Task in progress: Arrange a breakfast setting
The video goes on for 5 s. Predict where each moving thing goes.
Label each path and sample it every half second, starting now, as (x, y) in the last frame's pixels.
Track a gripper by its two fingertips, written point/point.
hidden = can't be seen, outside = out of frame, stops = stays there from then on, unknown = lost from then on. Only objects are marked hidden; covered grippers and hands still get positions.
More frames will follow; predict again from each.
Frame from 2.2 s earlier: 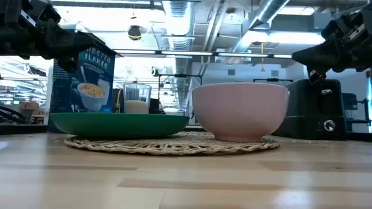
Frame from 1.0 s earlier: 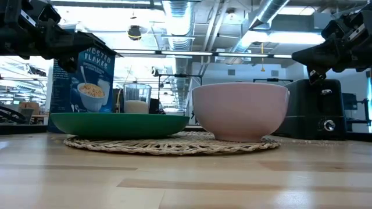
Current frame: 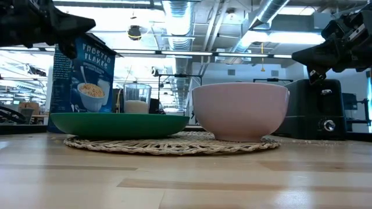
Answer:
blue Frosted Flakes cereal box: (82, 82) (82, 82) (82, 82) (82, 82) (81, 82) (80, 83) (80, 83) (82, 78) (89, 66) (111, 48) (133, 30)
robot's left gripper: (96, 21)/(96, 21) outside outside (94, 32)/(105, 32) (88, 50)/(98, 50) (87, 64)/(94, 67) (83, 67)/(86, 69) (83, 64)/(83, 64) (90, 40)/(90, 40) (101, 14)/(101, 14) outside

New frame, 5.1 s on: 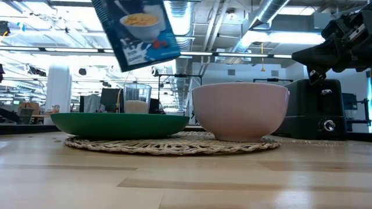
blue Frosted Flakes cereal box: (138, 26) (168, 21) (198, 16) (213, 15) (218, 14) (225, 12) (232, 12) (237, 12) stops
robot's right gripper: (291, 59)/(290, 61) (291, 59)/(290, 60) (290, 49)/(289, 50) (292, 31)/(287, 39) (289, 26)/(278, 42) (279, 23)/(274, 44) (276, 26)/(273, 44) outside/(274, 19) outside/(273, 13) (271, 0)/(267, 19) outside/(270, 9)

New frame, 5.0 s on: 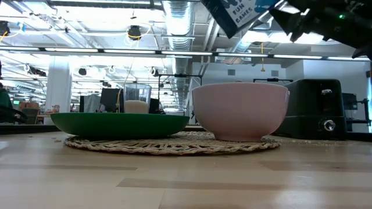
blue Frosted Flakes cereal box: (238, 12) (230, 11) (228, 12) (228, 13) (227, 14) (225, 15) (222, 15) (211, 22) (212, 33) (215, 37) (219, 35)
robot's right gripper: outside/(270, 9) outside/(259, 6) outside/(259, 7) outside/(259, 8) outside/(257, 14) (257, 3)/(255, 21) outside/(257, 15) (253, 31)/(248, 45) (257, 67)/(251, 76) (265, 63)/(257, 72) (282, 53)/(272, 64)

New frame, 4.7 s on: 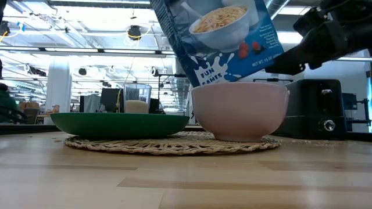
blue Frosted Flakes cereal box: (217, 36) (220, 35) (221, 33) (221, 30) (227, 17) (220, 8) (220, 7) (220, 8) (221, 9) (222, 10) (224, 11)
robot's right gripper: (274, 60)/(265, 70) (285, 51)/(275, 65) (287, 50)/(274, 64) (287, 56)/(275, 73) (273, 40)/(260, 54) (264, 3)/(252, 16) outside/(249, 6) outside outside outside/(246, 8) outside/(242, 4)

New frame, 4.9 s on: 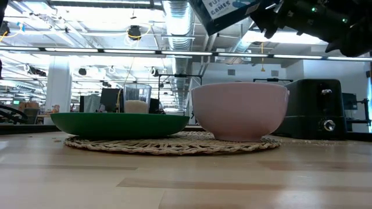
blue Frosted Flakes cereal box: (224, 11) (224, 10) (234, 10) (253, 14) (268, 17) (283, 19) (297, 22) (299, 29) (299, 32) (301, 34) (302, 35)
robot's right gripper: outside/(242, 7) outside outside outside/(275, 7) outside/(304, 7) outside/(323, 13) outside/(339, 23) (371, 10)/(348, 36) (364, 5)/(344, 31) outside/(352, 25) outside/(349, 19)

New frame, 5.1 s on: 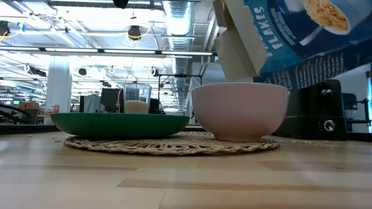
blue Frosted Flakes cereal box: (302, 35) (295, 34) (295, 33) (292, 33) (289, 33) (289, 33) (288, 33) (288, 32) (291, 30) (294, 27) (295, 23)
robot's right gripper: outside/(351, 20) outside/(343, 17) outside/(342, 16) outside/(336, 13) outside/(335, 10) outside/(338, 11) outside/(333, 12) outside/(333, 11) outside/(336, 8) outside/(345, 8) outside/(355, 15)

